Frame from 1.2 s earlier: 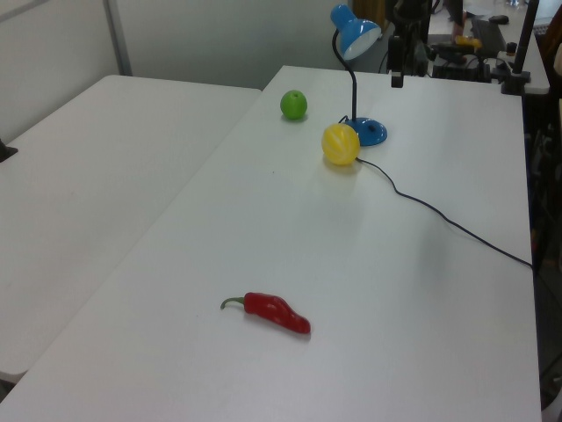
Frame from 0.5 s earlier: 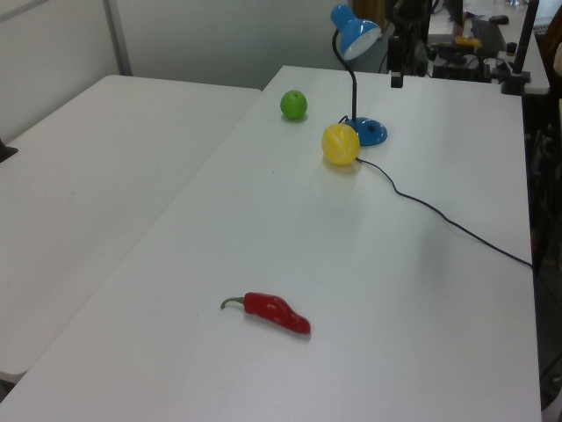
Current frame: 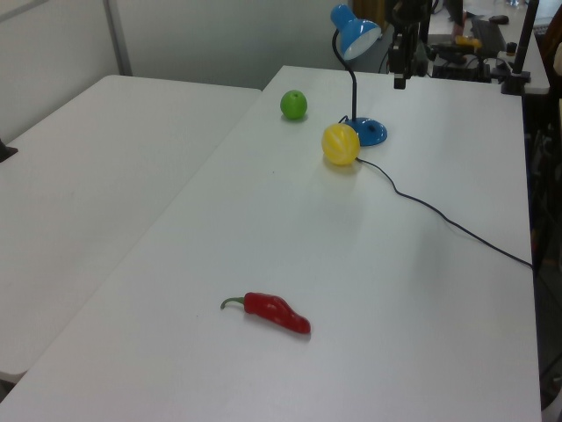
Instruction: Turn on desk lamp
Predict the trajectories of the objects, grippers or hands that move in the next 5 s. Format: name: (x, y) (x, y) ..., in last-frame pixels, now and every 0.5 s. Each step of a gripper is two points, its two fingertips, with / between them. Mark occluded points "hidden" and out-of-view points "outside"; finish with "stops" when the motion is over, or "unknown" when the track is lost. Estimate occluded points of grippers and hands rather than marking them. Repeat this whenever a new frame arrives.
gripper: (405, 78)/(400, 88) (403, 84)/(403, 84) (405, 86)/(405, 86) (404, 107)/(404, 107) (399, 130)/(399, 130) (387, 136)/(387, 136) (378, 128)/(378, 128) (372, 125)/(372, 125) stops

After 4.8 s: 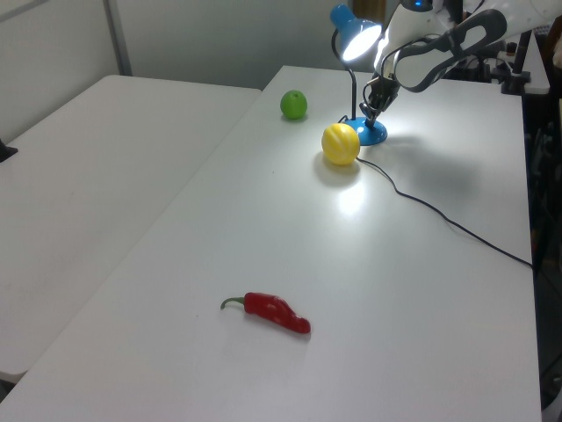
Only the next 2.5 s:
gripper: (369, 125)/(369, 125) (371, 125)/(371, 125) (382, 123)/(382, 124) (394, 94)/(394, 95) (398, 71)/(395, 75) (408, 54)/(398, 70)

